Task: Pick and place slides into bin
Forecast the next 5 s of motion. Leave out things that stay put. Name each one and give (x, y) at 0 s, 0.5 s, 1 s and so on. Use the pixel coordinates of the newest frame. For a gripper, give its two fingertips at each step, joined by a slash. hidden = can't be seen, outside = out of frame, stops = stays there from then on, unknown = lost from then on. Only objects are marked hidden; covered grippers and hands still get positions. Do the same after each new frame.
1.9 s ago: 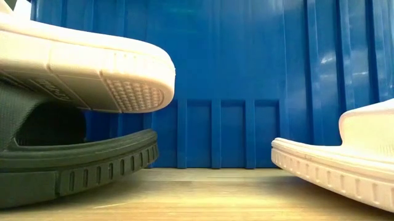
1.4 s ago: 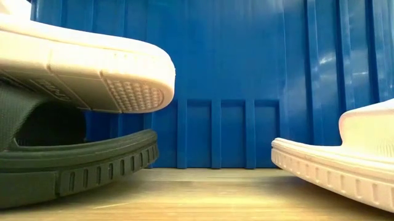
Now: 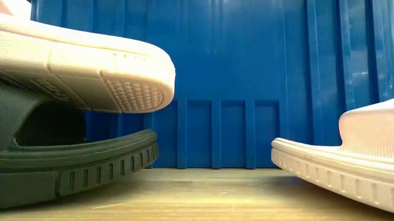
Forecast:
pale pink slide: (77, 64) (77, 64) (77, 64) (77, 62) (76, 51) (69, 36) (72, 47) (78, 60) (80, 62) (81, 58) (82, 53)

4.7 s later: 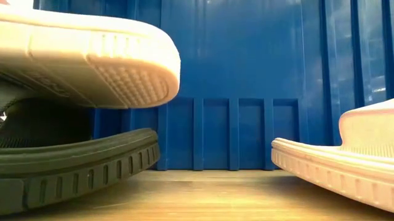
pale pink slide: (81, 56) (82, 51) (83, 46) (80, 43) (76, 39) (65, 33) (27, 18) (7, 14) (8, 26) (9, 48) (7, 89)

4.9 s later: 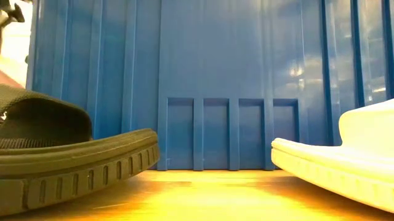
black slide: (60, 153) (60, 153) (60, 153) (60, 153) (60, 153) (60, 153) (60, 153) (60, 153) (60, 153) (54, 153) (50, 152)
blue plastic bin: (215, 80) (215, 80) (215, 80) (215, 80) (215, 80) (215, 80) (215, 80) (215, 80) (215, 80) (208, 82) (203, 82)
black robot gripper: outside (11, 93)/(18, 92) (8, 101)/(21, 99) (6, 109)/(23, 106) (3, 117)/(26, 113) (1, 76)/(7, 77) outside outside outside outside outside

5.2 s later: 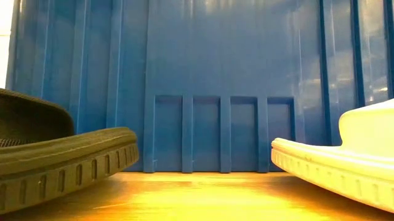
black slide: (50, 152) (50, 152) (52, 154) (58, 160) (49, 163) hidden hidden hidden hidden hidden hidden

